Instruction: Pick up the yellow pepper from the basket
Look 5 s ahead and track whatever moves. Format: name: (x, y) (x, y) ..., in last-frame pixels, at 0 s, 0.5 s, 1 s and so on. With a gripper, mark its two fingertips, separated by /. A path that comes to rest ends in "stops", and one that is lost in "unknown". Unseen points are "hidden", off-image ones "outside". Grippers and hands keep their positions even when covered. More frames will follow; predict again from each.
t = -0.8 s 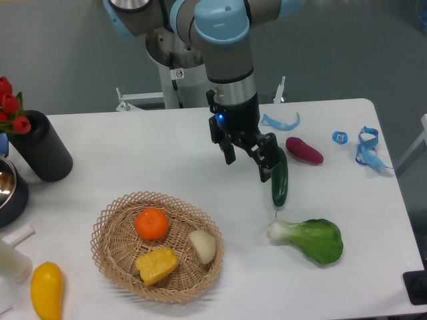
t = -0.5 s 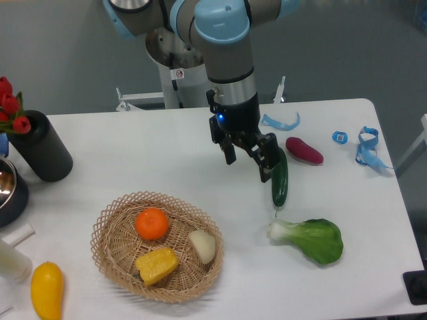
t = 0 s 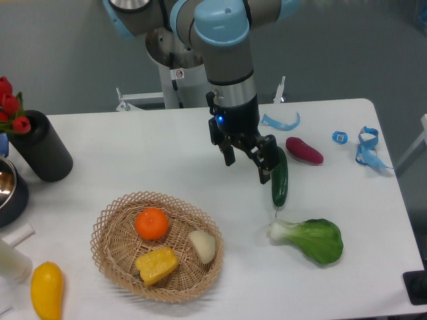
gripper: (265, 180)/(233, 164) (260, 192)/(226, 177) (252, 224)/(216, 207) (229, 249)/(197, 228) (190, 261)/(164, 237) (176, 267)/(151, 242) (172, 269)/(148, 245) (170, 274)/(146, 249) (170, 278)/(146, 253) (161, 270)/(154, 262) (169, 260)/(162, 255)

